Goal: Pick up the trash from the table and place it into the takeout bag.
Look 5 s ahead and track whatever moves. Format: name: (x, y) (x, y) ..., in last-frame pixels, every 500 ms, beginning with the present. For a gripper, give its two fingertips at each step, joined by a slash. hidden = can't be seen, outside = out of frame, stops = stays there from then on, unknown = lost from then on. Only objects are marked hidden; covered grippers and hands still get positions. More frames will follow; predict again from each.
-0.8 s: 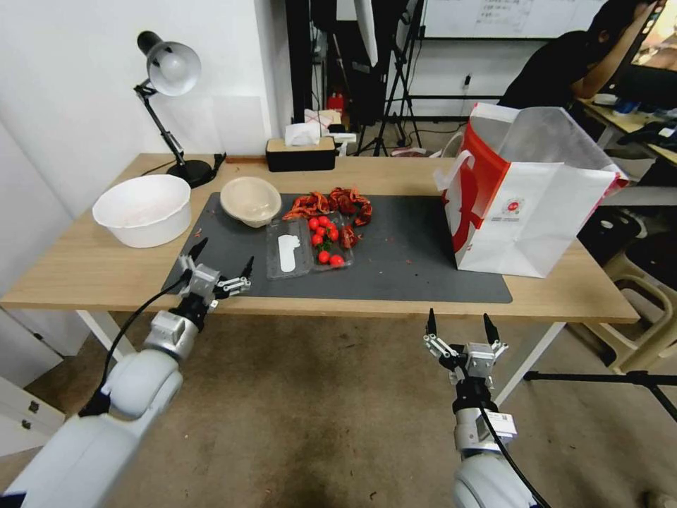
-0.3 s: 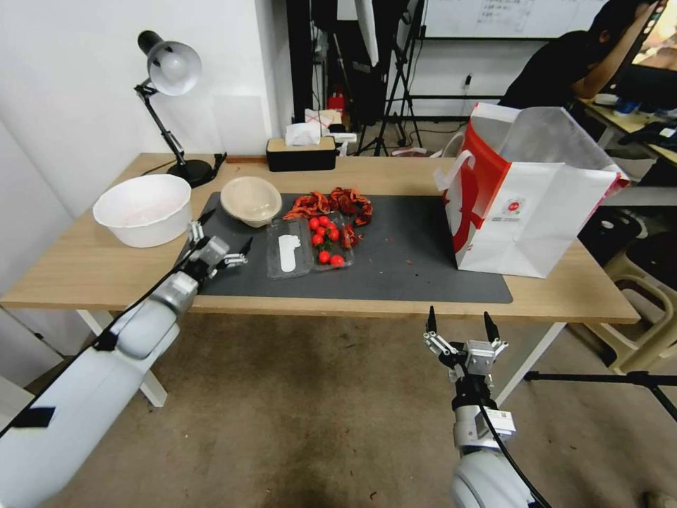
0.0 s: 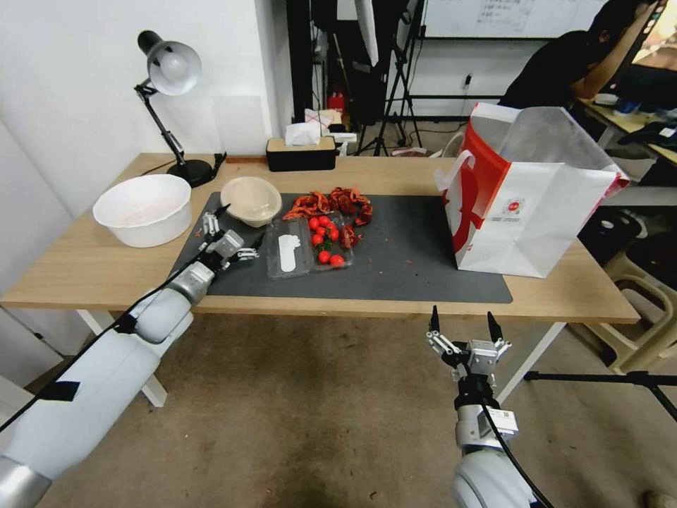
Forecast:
beige lidded bowl: (251, 201) (251, 201) (251, 201) (245, 198) (255, 194) (319, 157) (383, 120) (452, 87) (528, 83) (556, 104) hidden
robot's left gripper: (215, 213)/(251, 240) (247, 209)/(266, 227) (248, 212)/(262, 225) (250, 215)/(258, 222) (253, 218)/(253, 218) (263, 204)/(264, 204) (314, 148)/(314, 148) (437, 96)/(438, 96) (517, 90)/(518, 90) (538, 119)/(538, 119) (509, 110)/(534, 127)
robot's right gripper: (483, 313)/(431, 308) (488, 313)/(436, 307) (488, 314)/(436, 308) (488, 315)/(436, 309) (488, 315)/(436, 309) (488, 316)/(436, 309) (492, 315)/(439, 308) stops

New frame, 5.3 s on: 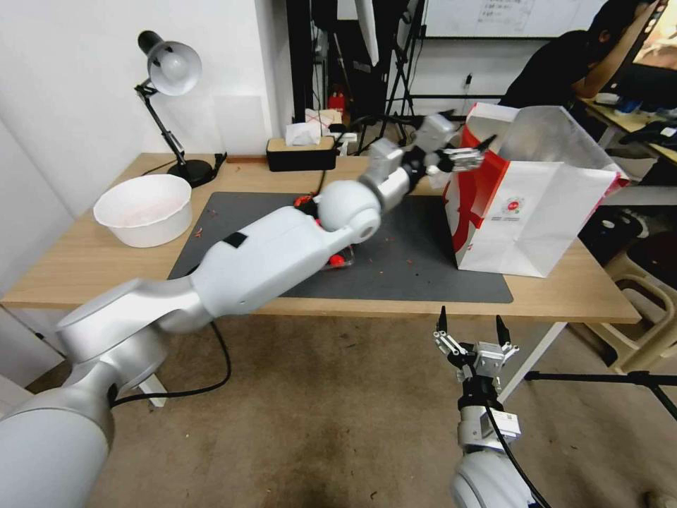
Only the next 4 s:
robot's left gripper: (458, 112)/(497, 136) (379, 132)/(420, 154) (305, 163)/(344, 180) (247, 191)/(287, 205) (221, 226)/(264, 238) (204, 253)/(249, 262) (185, 291)/(232, 297) (182, 301)/(230, 307) (181, 300)/(228, 306)

